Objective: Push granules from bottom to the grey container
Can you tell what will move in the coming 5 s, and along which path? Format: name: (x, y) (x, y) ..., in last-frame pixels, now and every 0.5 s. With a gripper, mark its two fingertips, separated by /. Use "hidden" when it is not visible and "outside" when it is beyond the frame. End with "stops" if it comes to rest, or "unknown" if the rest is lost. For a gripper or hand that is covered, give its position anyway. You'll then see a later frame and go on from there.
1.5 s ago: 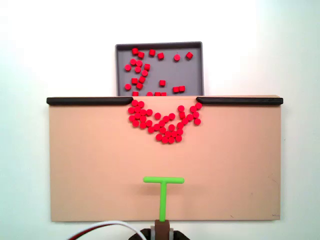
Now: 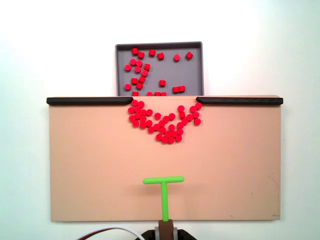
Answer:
green T-shaped pusher with brown handle: (165, 206) (165, 206) (165, 206) (163, 205) (162, 203) (165, 196) (170, 192) (172, 184) (171, 170) (170, 156) (169, 140)
pile of red granules: (162, 121) (162, 121) (162, 121) (162, 121) (162, 121) (162, 121) (162, 121) (162, 120) (162, 118) (162, 115) (162, 108)
black robot gripper: (157, 230)/(176, 229) (157, 230)/(176, 229) (157, 230)/(176, 229) (155, 230)/(174, 229) (154, 226)/(174, 225) (158, 216)/(176, 215) (162, 209)/(179, 209) (164, 200)/(181, 200) (164, 185)/(180, 185) (163, 170)/(179, 170) (162, 154)/(178, 154)

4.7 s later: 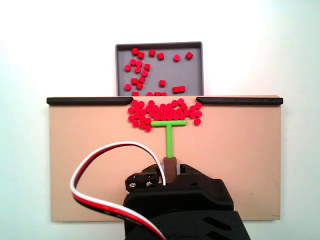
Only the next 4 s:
green T-shaped pusher with brown handle: (170, 150) (169, 130) (171, 119) (169, 125) (165, 159) (169, 196) (171, 198) (169, 198) (167, 197)
pile of red granules: (162, 114) (162, 103) (161, 97) stops
black robot gripper: (162, 164)/(179, 164) (162, 145)/(178, 145) (163, 136)/(180, 136) (159, 143)/(177, 144) (154, 178)/(174, 180) (159, 214)/(179, 215) stops

